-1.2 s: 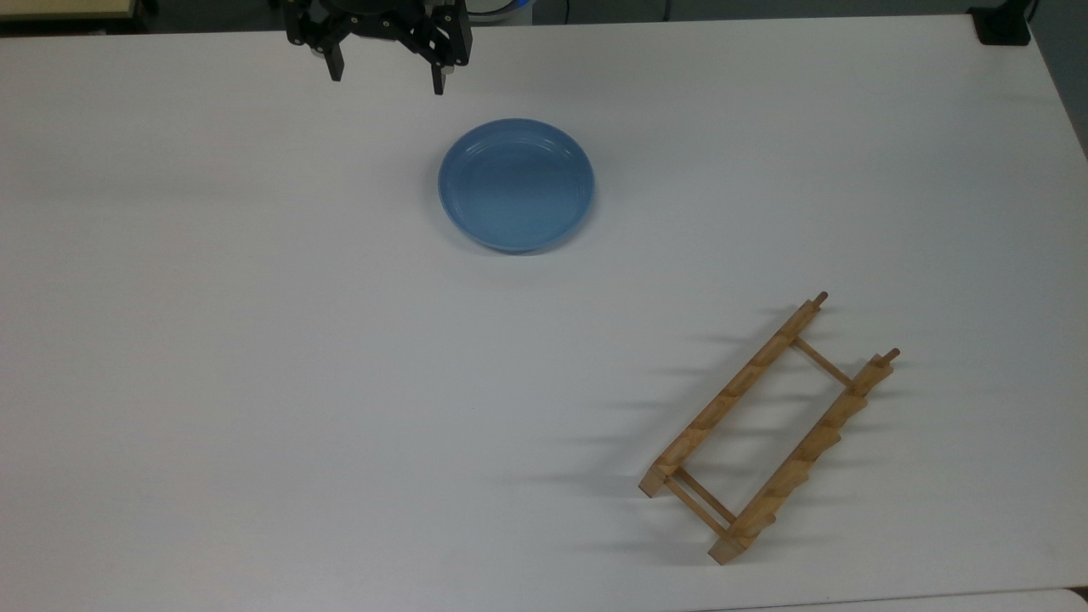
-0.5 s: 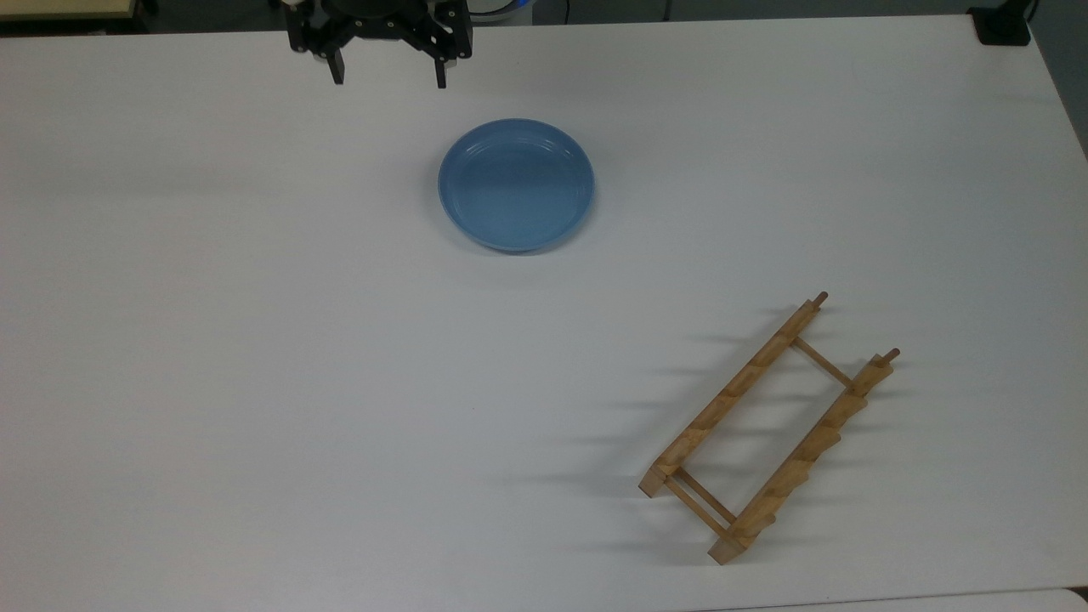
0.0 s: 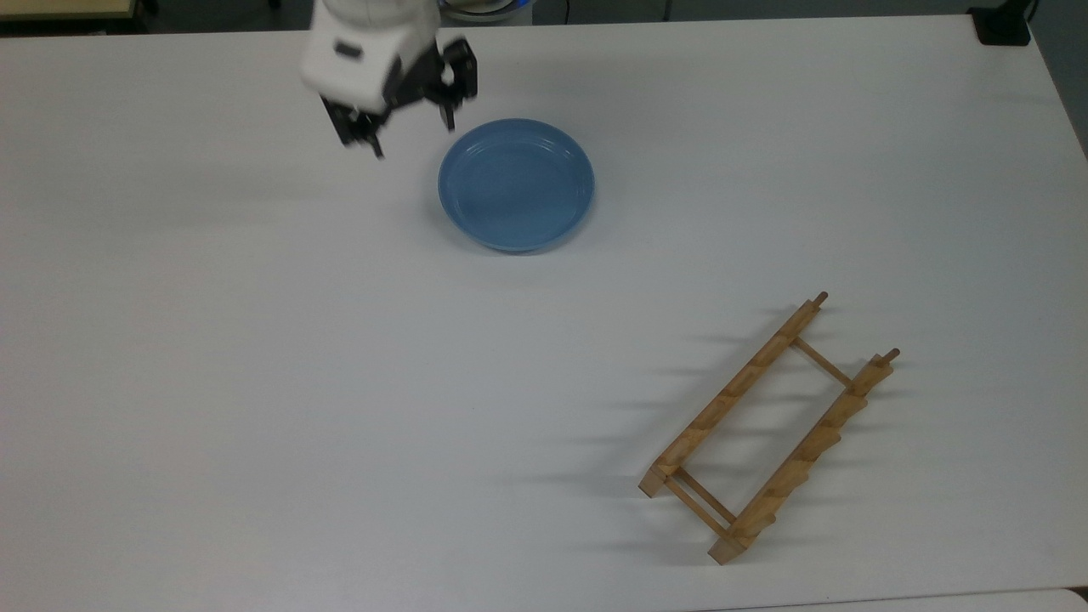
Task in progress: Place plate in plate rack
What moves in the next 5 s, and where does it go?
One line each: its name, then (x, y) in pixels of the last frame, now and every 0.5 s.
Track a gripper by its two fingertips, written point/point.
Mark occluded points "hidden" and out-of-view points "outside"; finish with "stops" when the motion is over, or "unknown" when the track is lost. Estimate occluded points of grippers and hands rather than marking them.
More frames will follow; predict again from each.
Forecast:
blue plate: (517, 185) (517, 185) (521, 190) (527, 199) (537, 215) (588, 261) (686, 343) (733, 402) (763, 421) (769, 436) (755, 455)
gripper: (377, 148)/(447, 125) (429, 228)/(469, 208) (449, 248)/(478, 231) (461, 242)/(467, 239) (450, 231)/(454, 229) (461, 233)/(466, 233) (570, 290)/(576, 291) (623, 352)/(628, 354) (655, 343)/(661, 345) (656, 373)/(661, 375) (654, 393)/(662, 396)

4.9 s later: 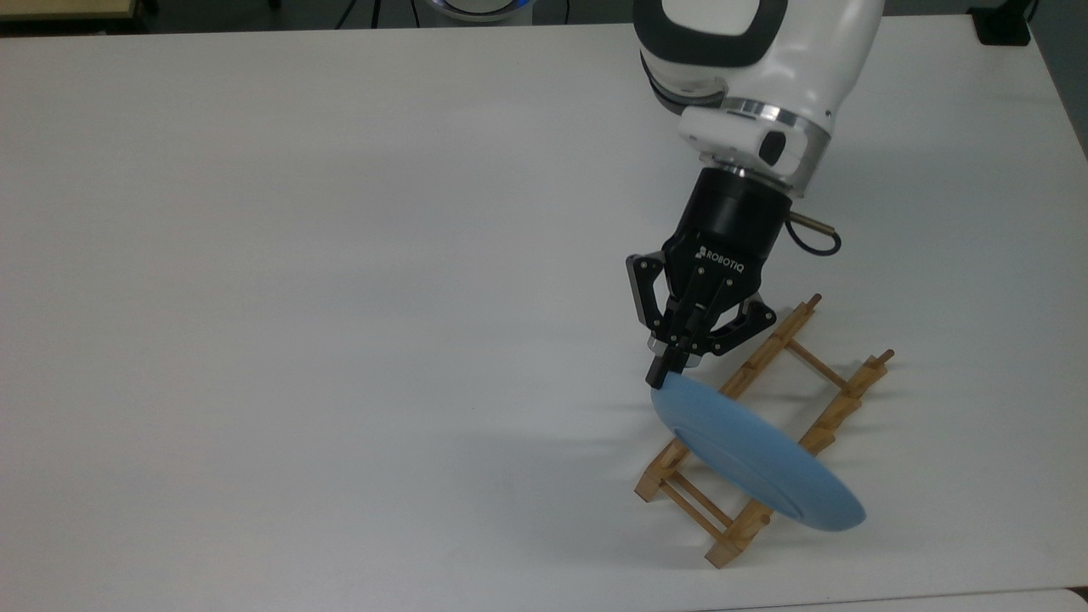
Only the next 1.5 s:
gripper: (654, 387)/(661, 389) (653, 379)/(688, 392) (618, 297)/(725, 333) (447, 241)/(542, 255)

